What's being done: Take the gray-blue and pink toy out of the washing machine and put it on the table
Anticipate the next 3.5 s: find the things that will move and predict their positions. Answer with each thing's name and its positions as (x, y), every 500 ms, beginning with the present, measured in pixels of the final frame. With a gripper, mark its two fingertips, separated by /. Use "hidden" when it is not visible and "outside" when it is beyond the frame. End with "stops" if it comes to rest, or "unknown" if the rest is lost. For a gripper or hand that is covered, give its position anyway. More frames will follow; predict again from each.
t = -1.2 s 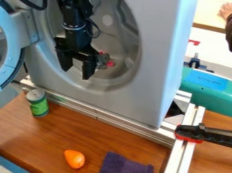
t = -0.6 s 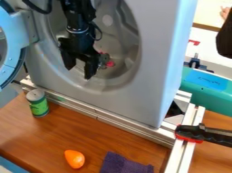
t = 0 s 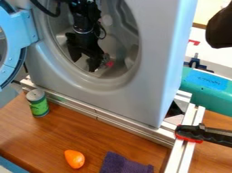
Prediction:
gray-blue and pink plush toy: (100, 61) (100, 61) (101, 62) (83, 67) (61, 82) (37, 115) (36, 139) (40, 143)
black robot gripper: (75, 61)/(92, 71) (79, 62)/(93, 72) (88, 71)/(92, 73) (67, 74)/(71, 75) (42, 88)/(46, 89) (17, 119)/(21, 120) (17, 146)/(22, 147) (20, 152)/(26, 154)

